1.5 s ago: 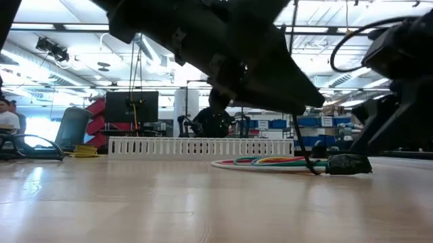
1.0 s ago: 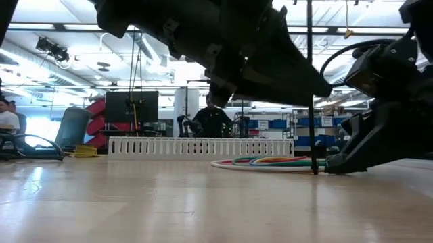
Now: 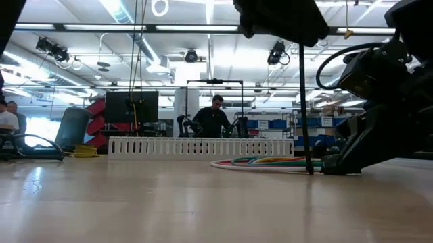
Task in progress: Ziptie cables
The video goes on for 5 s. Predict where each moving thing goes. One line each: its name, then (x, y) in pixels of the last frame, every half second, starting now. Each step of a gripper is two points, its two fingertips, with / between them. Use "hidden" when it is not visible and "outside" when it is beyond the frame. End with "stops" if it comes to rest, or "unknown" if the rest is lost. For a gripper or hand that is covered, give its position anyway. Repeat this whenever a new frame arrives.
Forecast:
bundle of multicolored cables: (286, 164) (275, 154) (265, 144) (265, 144) (267, 143) (276, 140) (280, 144) (283, 149) (287, 154) stops
black zip tie: (302, 98) (271, 124) (239, 151) (234, 157) (232, 161) (242, 158) (243, 166) (242, 176) (240, 186) (244, 170) (217, 164)
robot's left gripper: (315, 42)/(323, 35) (307, 143)/(312, 144) (284, 156)/(285, 157) (280, 157)/(280, 157) (263, 164)/(263, 164) (262, 161)/(262, 161) (261, 138)/(261, 138) (274, 136)/(278, 137) (238, 170)/(241, 175) (293, 125)/(300, 125) (315, 153)/(321, 154)
robot's right gripper: (340, 171)/(339, 171) (323, 154)/(322, 155) (313, 129)/(312, 130) (332, 132)/(331, 132) (351, 138)/(350, 138) (378, 141)/(376, 142) (373, 149)/(372, 150) (379, 148)/(377, 148) (378, 159)/(377, 159) (371, 159)/(369, 159) (366, 154)/(365, 154)

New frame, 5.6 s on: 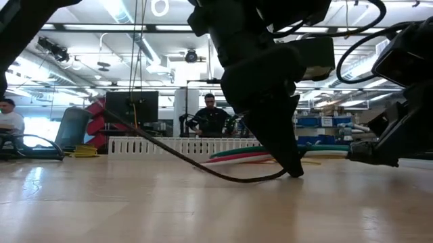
bundle of multicolored cables: (288, 153) (296, 154) (306, 143) (311, 146) (306, 165) (295, 158) (282, 148) (286, 148) (294, 149) (303, 149) (310, 148)
black zip tie: (206, 169) (221, 173) (242, 183) (284, 190) (305, 182) (283, 181) (291, 195) (285, 191) (268, 189) (259, 188) (286, 196)
robot's left gripper: (292, 173)/(293, 174) (279, 172)/(279, 173) (292, 163)/(293, 163) (335, 141)/(339, 141) (314, 147)/(320, 147) (347, 133)/(355, 132) (324, 157)/(325, 158) (327, 154)/(327, 154) (328, 153)/(329, 153) (292, 169)/(293, 170) (323, 156)/(325, 156)
robot's right gripper: (382, 156)/(380, 156) (403, 163)/(401, 164) (421, 172)/(419, 172) (416, 170)/(415, 170) (418, 171)/(416, 171) (391, 157)/(390, 157) (377, 142)/(376, 143) (400, 145)/(398, 146) outside outside outside

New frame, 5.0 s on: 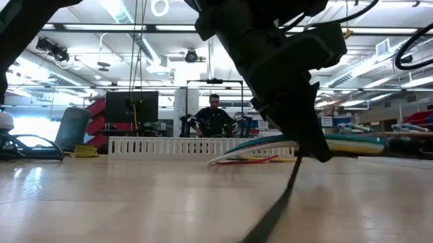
bundle of multicolored cables: (310, 148) (312, 165) (312, 165) (312, 165) (312, 165) (312, 165) (312, 165) (312, 165) (311, 165) (302, 165) (296, 163)
black zip tie: (286, 196) (283, 207) (275, 167) (273, 159) (271, 160) (279, 165) (318, 185) (345, 184) (353, 162) (357, 172) (345, 148)
robot's left gripper: (323, 156)/(325, 156) (348, 126)/(358, 122) (346, 109)/(357, 102) (371, 118)/(391, 114) (349, 119)/(370, 113) (262, 89)/(269, 76) (220, 92)/(222, 80) (203, 63)/(202, 47) (176, 81)/(176, 72) (201, 81)/(197, 77) (252, 113)/(246, 115)
robot's right gripper: outside outside outside outside outside (422, 138)/(422, 138) (365, 134)/(364, 134) (399, 161)/(383, 158) (405, 176)/(386, 174) (374, 168)/(372, 168) (366, 166)/(365, 166)

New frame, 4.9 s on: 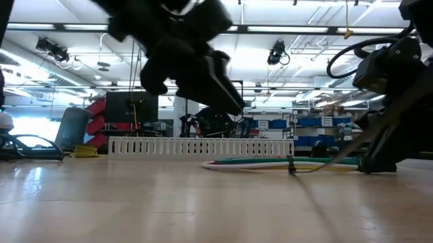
black zip tie: (352, 146) (320, 153) (288, 159) (283, 162) (284, 164) (283, 167) (281, 169) (267, 156) (260, 149) (262, 162) (271, 180)
white slotted cable duct: (201, 148) (198, 148) (194, 148) (192, 149) stops
robot's left gripper: (245, 107)/(240, 111) (261, 163)/(252, 168) (277, 153)/(272, 159) (273, 150)/(268, 156) (271, 170)/(266, 175) (265, 162)/(260, 162) (268, 166)/(263, 163) (264, 168)/(261, 163) (263, 171)/(260, 163) (271, 168)/(263, 177) (249, 180)/(244, 182)
robot's right gripper: (368, 166)/(367, 166) (357, 158)/(356, 158) (364, 159)/(363, 159) (368, 163)/(367, 163) stops

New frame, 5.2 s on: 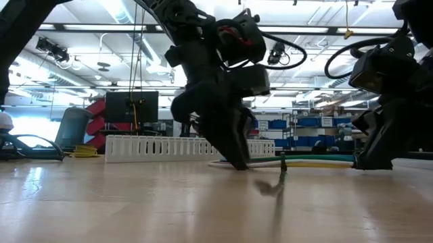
bundle of multicolored cables: (296, 162) (298, 162) (316, 164) (317, 164) (300, 161) (266, 151) (242, 137) (247, 139) (249, 138) (247, 135) (242, 131)
black zip tie: (274, 187) (265, 178) (288, 197) (335, 202) (364, 198) (356, 185) (342, 172) (340, 171) (341, 168) (341, 165) (337, 162)
robot's left gripper: (237, 183)/(231, 185) (217, 187)/(212, 188) (207, 188)/(202, 189) (205, 189)/(202, 190) (210, 172)/(210, 172) (198, 160)/(198, 160) (197, 124)/(197, 124) (212, 147)/(211, 148) (203, 149)/(200, 150) (225, 144)/(225, 144) (258, 139)/(262, 139)
robot's right gripper: (368, 164)/(366, 164) (377, 169)/(375, 169) outside outside outside (351, 135)/(351, 135) (327, 121)/(327, 120) (319, 121)/(320, 121) (320, 122)/(320, 122) (320, 122)/(320, 122) (314, 113)/(314, 113)

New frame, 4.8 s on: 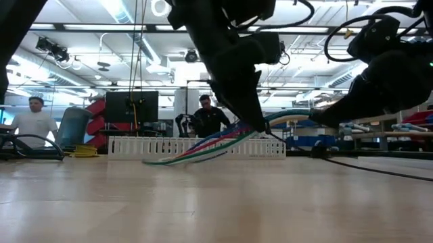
bundle of multicolored cables: (245, 134) (236, 125) (227, 113) (213, 101) (204, 108) (190, 103) (179, 101) (178, 110) (181, 119) (188, 129) (194, 133)
black zip tie: (340, 163) (332, 161) (323, 159) (286, 152) (246, 144) (226, 138) (210, 133) (214, 136) (219, 139) (229, 142) (233, 141)
white slotted cable duct: (197, 148) (199, 148) (205, 148) (205, 148) (205, 148) (205, 148) (205, 148) (205, 148) (205, 148) (207, 148) (210, 148)
robot's left gripper: (258, 131)/(261, 130) (248, 154)/(251, 155) (212, 126)/(212, 126) (176, 107)/(176, 107) (155, 115)/(155, 115) (149, 117)/(149, 117) (146, 107)/(146, 107) (144, 118)/(144, 118) (147, 123)/(147, 123) (150, 141)/(150, 141) (150, 142)/(150, 142)
robot's right gripper: (317, 118)/(317, 118) (310, 106)/(310, 106) (312, 109)/(312, 109) (310, 106)/(310, 106) (304, 110)/(304, 110) (267, 96)/(267, 97) (260, 99)/(261, 100) (257, 107)/(258, 108) (265, 120)/(266, 120) (274, 132)/(274, 132) (279, 138)/(280, 139)

